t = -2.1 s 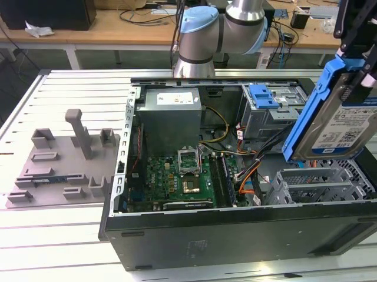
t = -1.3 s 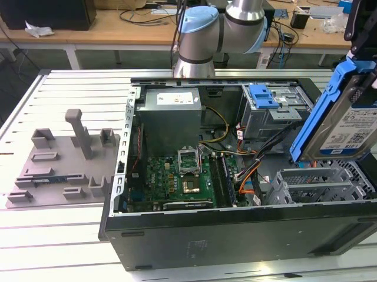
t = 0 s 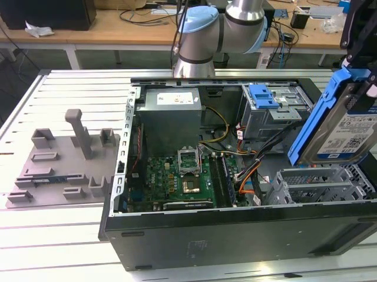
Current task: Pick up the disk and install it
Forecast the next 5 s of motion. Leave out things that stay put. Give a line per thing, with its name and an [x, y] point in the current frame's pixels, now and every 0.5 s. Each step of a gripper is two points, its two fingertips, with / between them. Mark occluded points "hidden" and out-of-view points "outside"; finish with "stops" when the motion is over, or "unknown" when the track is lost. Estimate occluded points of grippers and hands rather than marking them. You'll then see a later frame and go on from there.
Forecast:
hard disk in blue caddy: [353, 118] [351, 121] [349, 124] [348, 127] [347, 129] [347, 129] stops
gripper: [342, 94]/[354, 108] [340, 97]/[352, 111] [338, 100]/[349, 115] [335, 105]/[346, 120] [335, 106]/[346, 121] stops

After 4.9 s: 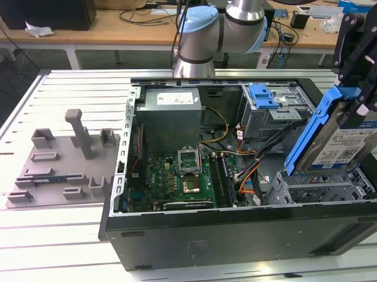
hard disk in blue caddy: [346, 132] [346, 133] [345, 134] [345, 135] [345, 136] [344, 137] [344, 138] [344, 138] [343, 139] [343, 140] [342, 142]
gripper: [335, 109]/[346, 123] [334, 110]/[345, 125] [334, 111]/[345, 125] [333, 112]/[344, 126] [332, 113]/[343, 127] [333, 114]/[343, 128] [332, 114]/[343, 129] [332, 115]/[343, 130] [332, 116]/[342, 131] stops

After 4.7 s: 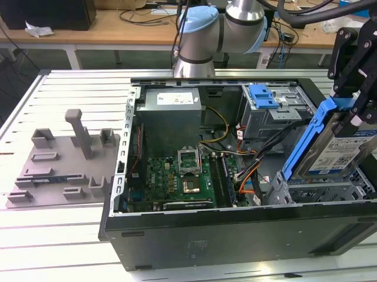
hard disk in blue caddy: [342, 141] [341, 143] [340, 145] [339, 147] [338, 148] [337, 150] [336, 152] [334, 153] [333, 155] [333, 156] [332, 158]
gripper: [331, 118]/[341, 132] [330, 119]/[340, 133] [328, 121]/[338, 136] [327, 123]/[337, 137] [326, 125]/[336, 139] [325, 127]/[334, 141] [323, 129]/[333, 143] [322, 130]/[332, 145] [321, 132]/[331, 146] [320, 134]/[329, 148] [319, 135]/[328, 149]

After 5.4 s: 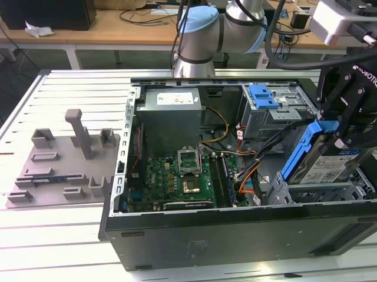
hard disk in blue caddy: [331, 159] [330, 161] [323, 169] [308, 189] [305, 193] stops
gripper: [318, 137]/[327, 151] [317, 138]/[326, 153] [316, 140]/[325, 154] [314, 136]/[327, 158] [314, 136]/[327, 158] [314, 137]/[327, 158] [314, 137]/[327, 158] [314, 136]/[327, 157] [311, 127]/[323, 146] [314, 129]/[327, 147] [317, 129]/[331, 145]

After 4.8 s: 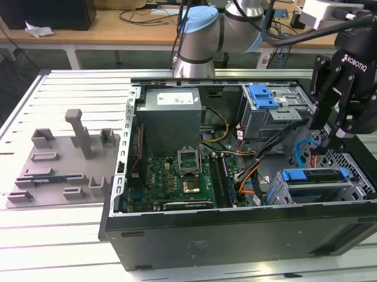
gripper: [315, 129]/[330, 146] [319, 127]/[334, 143] [324, 122]/[340, 135] [328, 117]/[344, 130] [337, 118]/[355, 130] [336, 120]/[351, 131] [333, 122]/[345, 133] [334, 123]/[346, 133] [335, 123]/[346, 133] [332, 120]/[343, 129] [332, 119]/[343, 126]

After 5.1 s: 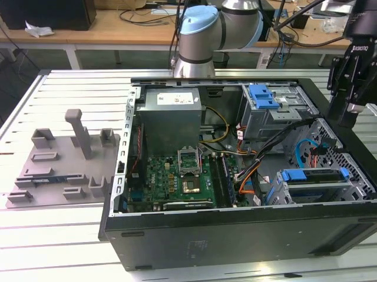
gripper: [332, 119]/[343, 126] [332, 120]/[344, 127] [333, 121]/[344, 128] [335, 126]/[341, 129] [335, 127]/[341, 131] [334, 129]/[340, 132] [332, 132]/[338, 135] [331, 133]/[336, 137] [330, 135]/[335, 138] stops

